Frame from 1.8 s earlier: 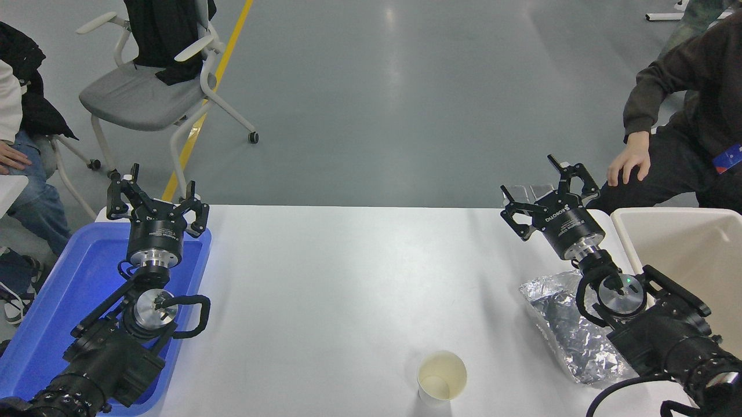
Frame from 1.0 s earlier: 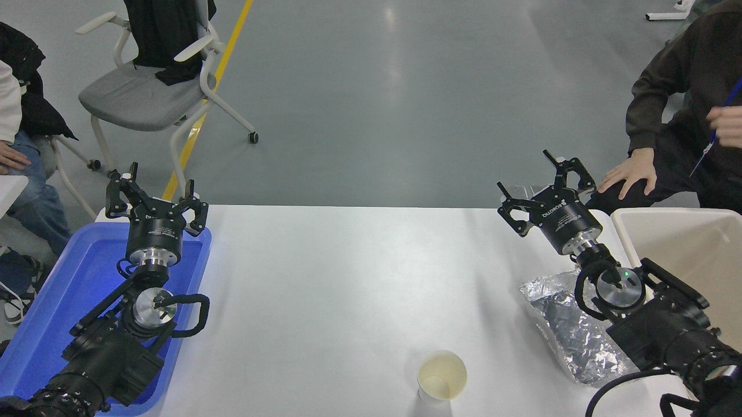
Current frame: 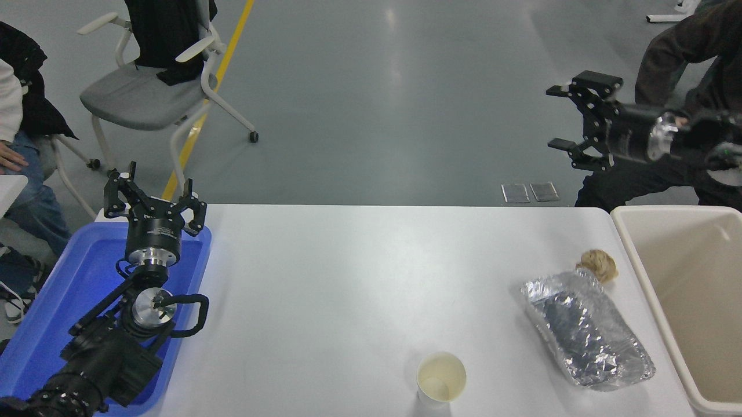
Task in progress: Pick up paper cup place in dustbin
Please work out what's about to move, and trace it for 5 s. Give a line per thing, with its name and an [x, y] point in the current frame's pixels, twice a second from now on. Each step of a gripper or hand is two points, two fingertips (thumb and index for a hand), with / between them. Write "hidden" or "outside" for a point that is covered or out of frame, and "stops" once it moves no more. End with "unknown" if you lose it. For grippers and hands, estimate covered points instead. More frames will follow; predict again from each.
white paper cup: [441, 380] [441, 380] [441, 380] [441, 380] [441, 380] [441, 380] [441, 380] [441, 380] [442, 379] [449, 374] [462, 341]
robot's right gripper: [544, 97]/[549, 145] [524, 154]/[565, 177] [517, 199]/[571, 201] [464, 242]/[527, 243] [444, 284]/[504, 286] [466, 334]/[521, 340] [445, 357]/[493, 367] [436, 375]/[482, 384] [453, 382]/[465, 383] [465, 386]/[465, 386] [480, 355]/[480, 355]

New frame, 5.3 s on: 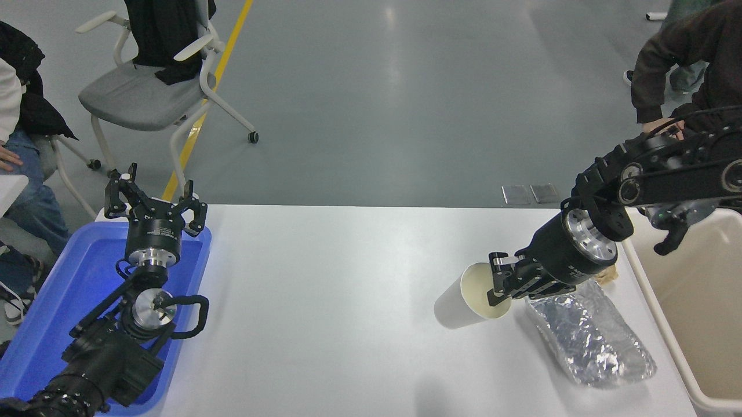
white paper cup: [473, 295] [484, 248] [515, 237] [627, 226] [696, 228] [718, 253] [717, 285] [707, 291] hidden hidden hidden
left hand: [8, 149]/[23, 163] [8, 149]/[23, 163] [11, 148]/[27, 160] [6, 152]/[21, 165] [10, 150]/[26, 163] [12, 148]/[28, 161] [9, 149]/[24, 163] [9, 149]/[24, 161] [16, 145]/[31, 157] [26, 139]/[42, 155] [28, 140]/[41, 155]
robot's right gripper: [495, 303]/[495, 303] [510, 253]/[510, 253] [527, 247]/[527, 247] [661, 222]/[661, 222] outside outside outside [699, 289]/outside [679, 266]/[728, 291] [611, 231]/[661, 243] [530, 243]/[582, 240]

